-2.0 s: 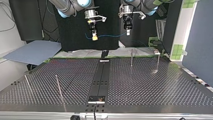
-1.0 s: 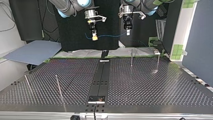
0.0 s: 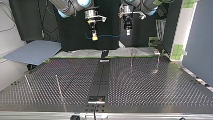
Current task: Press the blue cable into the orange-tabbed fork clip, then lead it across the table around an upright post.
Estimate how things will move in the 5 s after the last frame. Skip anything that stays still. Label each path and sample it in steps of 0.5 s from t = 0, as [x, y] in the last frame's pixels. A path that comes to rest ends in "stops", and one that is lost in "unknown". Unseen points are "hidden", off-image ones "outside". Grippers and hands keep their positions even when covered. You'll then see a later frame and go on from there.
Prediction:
blue cable: [119, 36] [119, 36] [119, 35] [120, 34] [120, 34] [120, 35] [118, 36] [119, 35] [120, 34] [121, 38] [122, 43]
robot's left gripper: [128, 35] [128, 35] [129, 34] [129, 34] [129, 34] [129, 33] [125, 35] [131, 33] [134, 32] [137, 36] [137, 43]
robot's right gripper: [95, 38] [95, 38] [95, 37] [96, 34] [96, 34] [96, 34] [93, 36] [94, 38] [94, 37] [96, 42] [99, 44]

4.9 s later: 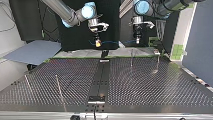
blue cable: [122, 43] [123, 44] [123, 45] [123, 46] [122, 48] [122, 49] [122, 49] [121, 50] [120, 51] [120, 53] [118, 55]
robot's left gripper: [138, 43] [137, 41] [136, 46] [136, 47] [136, 49] [138, 50] [137, 51] [137, 52] [139, 53] [140, 56] [140, 58]
robot's right gripper: [99, 44] [101, 45] [101, 44] [99, 47] [100, 48] [99, 48] [98, 49] [97, 50] [96, 50] [93, 52] [91, 55]

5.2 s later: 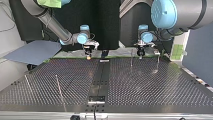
robot's left gripper: [141, 59] [141, 59] [142, 56] [139, 52] [136, 47] [136, 47] [136, 45] [136, 45] [136, 46] [135, 46] [134, 45]

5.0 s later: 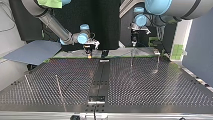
robot's left gripper: [134, 45] [132, 46] [132, 46] [135, 45] [134, 45] [130, 47] [123, 49] [118, 51] [124, 52] [124, 57] [125, 58]
robot's right gripper: [90, 56] [91, 56] [91, 56] [91, 55] [91, 55] [91, 55] [94, 55] stops

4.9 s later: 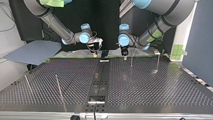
blue cable: [125, 55] [125, 55] [125, 55] [125, 55] [123, 57] [122, 58] [119, 61] [117, 65] [113, 72] [110, 77] [108, 80]
robot's left gripper: [125, 58] [126, 58] [126, 58] [125, 58] [125, 57] [121, 60] [120, 63] [116, 69] [114, 75] [114, 79] [112, 83]
robot's right gripper: [96, 55] [96, 54] [96, 54] [96, 54] [95, 56] [93, 60] [91, 68] [91, 75] [85, 83] [80, 86] [73, 88]

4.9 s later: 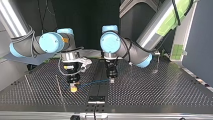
blue cable: [109, 80] [104, 83] [101, 86] [95, 89] [89, 88] [84, 88] [84, 86] [86, 85] [87, 83] [89, 81] [88, 81]
robot's left gripper: [112, 82] [111, 85] [108, 88] [100, 90] [91, 93] [83, 92] [81, 90] [82, 89] [83, 87] [84, 85] [84, 85]
robot's right gripper: [75, 88] [67, 89] [59, 90] [47, 93] [36, 93] [22, 92] [24, 91] [28, 89] [35, 85] [41, 81] [45, 77]

